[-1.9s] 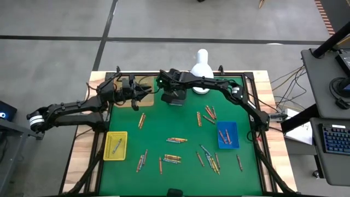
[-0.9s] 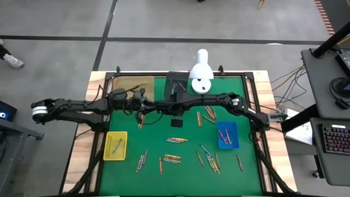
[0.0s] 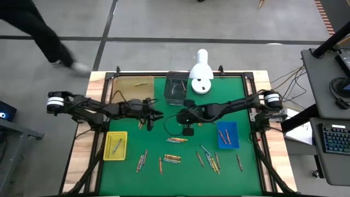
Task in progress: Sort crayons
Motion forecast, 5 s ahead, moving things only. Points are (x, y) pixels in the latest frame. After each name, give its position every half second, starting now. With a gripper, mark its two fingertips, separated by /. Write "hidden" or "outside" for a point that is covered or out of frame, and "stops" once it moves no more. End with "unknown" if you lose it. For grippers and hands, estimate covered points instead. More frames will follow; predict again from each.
robot's left gripper: (163, 115)/(164, 117) (170, 114)/(171, 117) (169, 107)/(170, 110) (167, 107)/(168, 109) (168, 105)/(168, 108) (168, 105)/(168, 109) (169, 106)/(170, 110) (171, 105)/(172, 109) (171, 105)/(171, 109) (169, 107)/(170, 112) (172, 108)/(173, 112)
robot's right gripper: (180, 118)/(180, 118) (182, 116)/(182, 116) (180, 113)/(180, 113) (180, 109)/(180, 109) (181, 104)/(181, 104) (182, 101)/(182, 101) (182, 101)/(182, 101) (182, 101)/(182, 101) (182, 101)/(182, 101) (181, 102)/(181, 102) (180, 104)/(180, 104)

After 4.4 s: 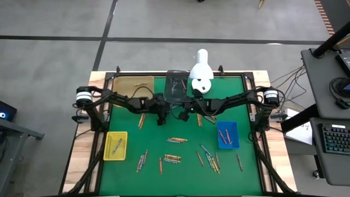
blue crayon: (176, 106) (176, 108) (176, 110) (176, 111) hidden hidden hidden hidden (112, 150) stops
robot's left gripper: (169, 108)/(169, 112) (173, 108)/(173, 112) (173, 110)/(173, 112) (171, 111)/(171, 111) (162, 115)/(162, 115) (118, 129)/(118, 129) (109, 141)/(109, 141) (109, 139)/(111, 141) (132, 132)/(133, 135) (144, 121)/(145, 124) (145, 117)/(146, 120)
robot's right gripper: (181, 101)/(181, 101) (180, 104)/(180, 104) (180, 105)/(180, 105) (179, 108)/(179, 107) (179, 110)/(179, 110) (179, 110)/(179, 110) (178, 112)/(178, 112) (178, 112)/(178, 112) (179, 111)/(179, 111) (183, 112)/(183, 112) (193, 115)/(193, 115)

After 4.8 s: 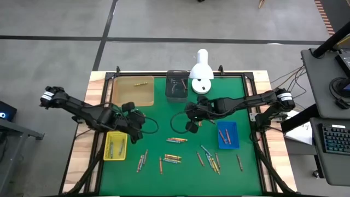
robot's left gripper: (144, 119)/(145, 121) (145, 110)/(146, 113) (140, 97)/(142, 99) stops
robot's right gripper: (189, 114)/(189, 114) (198, 114)/(198, 114) (206, 113)/(206, 113) (206, 117)/(206, 115) (204, 118)/(205, 114) (205, 120)/(206, 117) (204, 118)/(205, 118) (202, 116)/(202, 116) (186, 108)/(186, 108) (169, 86)/(169, 85) (171, 85)/(171, 85)

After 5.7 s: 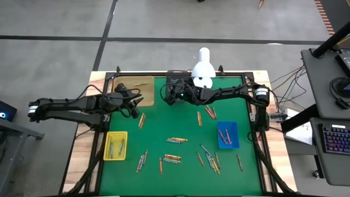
robot's left gripper: (141, 95)/(143, 98) (141, 97)/(143, 99) (142, 104)/(144, 106) (147, 115)/(148, 117) (143, 123)/(145, 124) (142, 122)/(144, 124) (142, 121)/(144, 123) (142, 122)/(144, 123) (144, 122)/(146, 124) stops
robot's right gripper: (169, 87)/(172, 84) (161, 100)/(163, 96) (178, 117)/(179, 113) (188, 122)/(189, 119) stops

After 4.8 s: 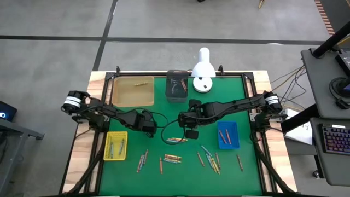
robot's left gripper: (144, 122)/(147, 125) (145, 122)/(147, 124) (146, 122)/(148, 124) (146, 122)/(148, 124) (148, 123)/(148, 124) (150, 126)/(150, 126) (162, 122)/(162, 122) (161, 122)/(161, 122) (161, 119)/(161, 119) (161, 116)/(161, 116) (159, 110)/(160, 116)
robot's right gripper: (187, 121)/(187, 118) (186, 121)/(187, 118) (186, 121)/(186, 118) (186, 121)/(186, 118) (186, 121)/(186, 118) (188, 122)/(188, 118) (175, 131)/(175, 128) (162, 120)/(162, 117) (159, 123)/(159, 119) (155, 119)/(155, 117) (158, 108)/(158, 108)

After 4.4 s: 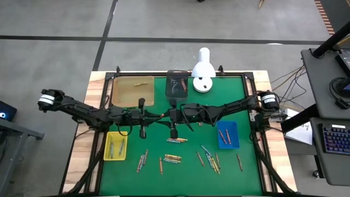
orange crayon: (162, 116) hidden hidden hidden hidden hidden hidden (226, 135) stops
robot's left gripper: (161, 117)/(161, 117) (160, 113)/(161, 118) (153, 94)/(156, 100) (151, 89)/(154, 94) (150, 86)/(152, 91) (152, 89)/(154, 93) (155, 91)/(157, 95) (162, 101)/(165, 105) (141, 118)/(145, 122) (142, 121)/(146, 124) (141, 117)/(145, 121)
robot's right gripper: (156, 121)/(156, 118) (156, 112)/(156, 112) (178, 100)/(178, 100) (216, 127)/(216, 127) (228, 138)/(228, 138) (229, 132)/(230, 131) (220, 133)/(225, 129) (198, 116)/(202, 109) (197, 127)/(199, 120) (195, 128)/(196, 120) (193, 127)/(194, 120)

